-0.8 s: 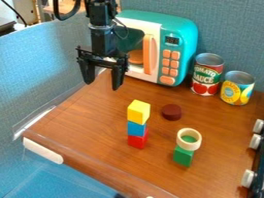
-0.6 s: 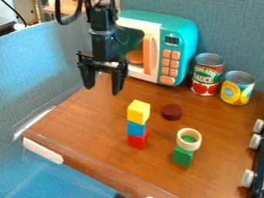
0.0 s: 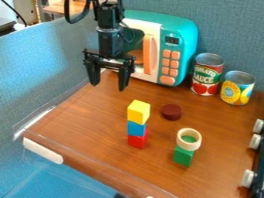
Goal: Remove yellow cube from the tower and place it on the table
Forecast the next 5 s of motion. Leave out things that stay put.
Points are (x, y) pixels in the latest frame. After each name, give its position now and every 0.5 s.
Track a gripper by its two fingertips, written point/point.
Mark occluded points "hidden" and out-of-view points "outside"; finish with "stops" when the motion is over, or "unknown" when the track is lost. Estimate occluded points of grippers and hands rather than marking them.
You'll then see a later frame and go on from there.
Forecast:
yellow cube: (139, 112) (139, 112) (139, 112) (139, 112) (136, 108) (128, 97) (120, 87) (108, 89) (100, 102) (101, 107) (104, 109)
black robot gripper: (94, 86)/(121, 91) (104, 83)/(131, 88) (112, 89)/(139, 97) (120, 95)/(147, 106) (122, 97)/(148, 109) (115, 93)/(139, 102) (108, 89)/(130, 95) (97, 93)/(117, 98) (90, 105)/(108, 110) (90, 110)/(108, 114) (90, 100)/(114, 104)

